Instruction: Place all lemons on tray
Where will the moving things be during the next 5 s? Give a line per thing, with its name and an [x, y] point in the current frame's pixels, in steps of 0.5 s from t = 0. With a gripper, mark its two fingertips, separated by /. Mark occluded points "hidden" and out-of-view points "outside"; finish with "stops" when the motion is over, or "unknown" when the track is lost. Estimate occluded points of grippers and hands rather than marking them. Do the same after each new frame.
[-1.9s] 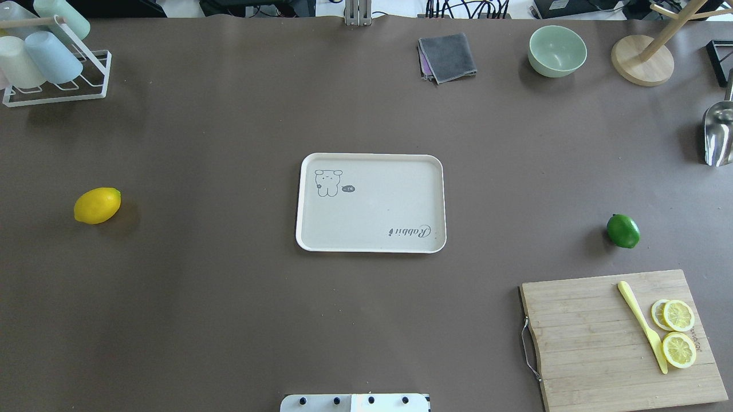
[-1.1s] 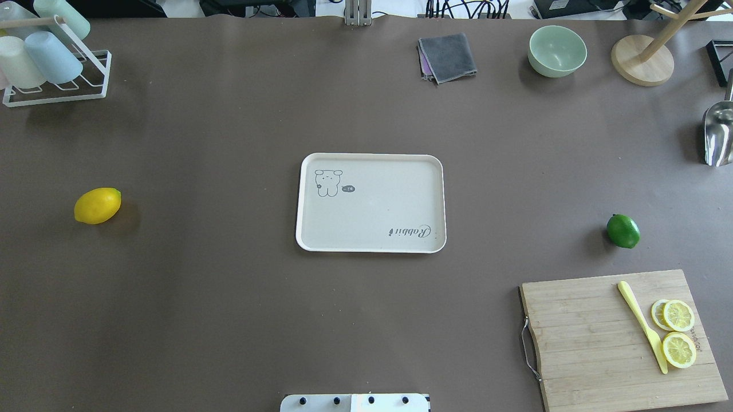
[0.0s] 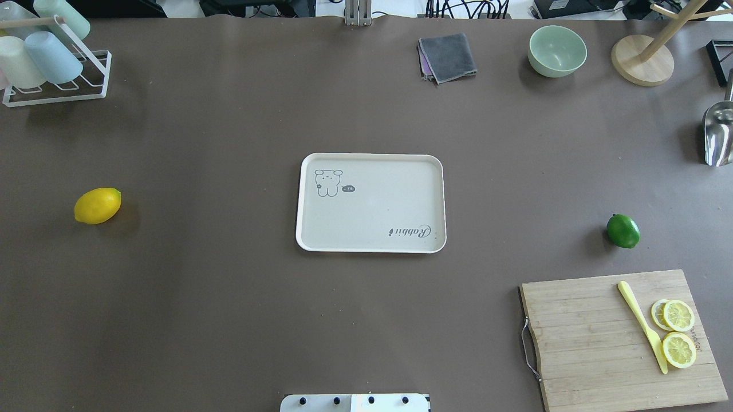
green lime: [622, 231] [622, 231] [622, 231] [622, 231] [622, 231] [622, 231] [622, 231] [622, 231] [619, 224] [615, 213] [611, 202]
robot's left gripper: outside outside outside outside outside outside outside outside outside/[16, 156] [10, 150]/[41, 165] [50, 155]/[77, 176]
robot's right gripper: outside outside outside outside [691, 177]/[729, 169] [644, 197]/[682, 190] [618, 217]/[654, 209] [604, 231]/[641, 221] [604, 238]/[637, 228] [604, 232]/[626, 226] [597, 208]/[619, 203]

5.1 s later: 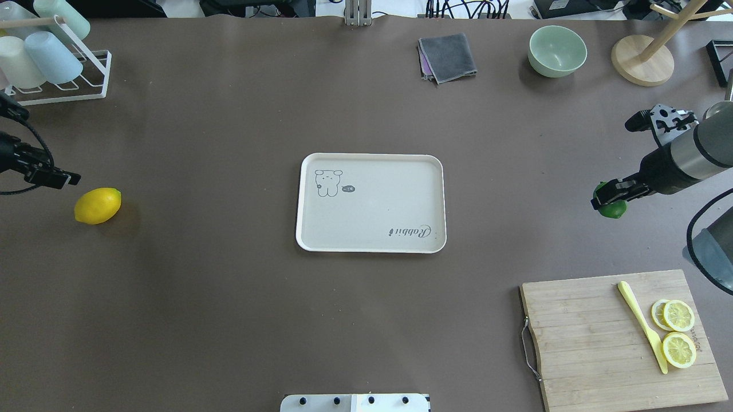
yellow lemon: [97, 206] [97, 206] [98, 206] [108, 208] [175, 186] [242, 167] [310, 182] [325, 189] [338, 196] stops
green lime: [610, 200] [576, 175] [545, 163] [521, 158] [481, 163] [442, 170] [420, 188] [411, 190] [404, 192] stops
robot's left gripper: [55, 157]/[82, 179] [87, 176]/[110, 200] [93, 186]/[114, 211] [110, 195]/[125, 210] [169, 171]/[187, 175] [240, 161]/[263, 159] [302, 176]/[328, 173] [321, 182]/[348, 178] [329, 190]/[356, 188] [326, 193]/[357, 191] [309, 167]/[348, 167]
robot's right gripper: [593, 205]/[616, 200] [560, 178]/[583, 176] [529, 164]/[552, 165] [504, 159]/[527, 160] [467, 163]/[491, 164] [424, 171]/[449, 170] [405, 190]/[429, 189] [392, 197]/[415, 195] [389, 167]/[428, 168] [413, 144]/[453, 148] [499, 129]/[538, 130]

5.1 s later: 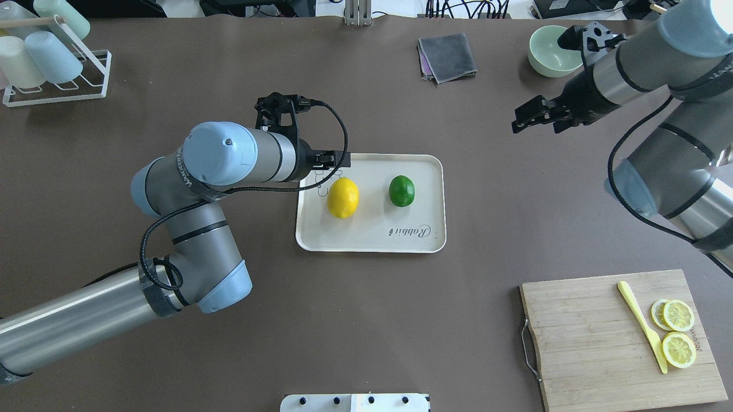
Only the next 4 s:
robot's left gripper: [305, 163]/[344, 163] [219, 134]/[259, 143] [71, 109]/[114, 117] outside outside outside stops
robot's right gripper: [515, 129]/[553, 129] [611, 119]/[650, 120] [698, 128]/outside outside outside outside outside outside outside

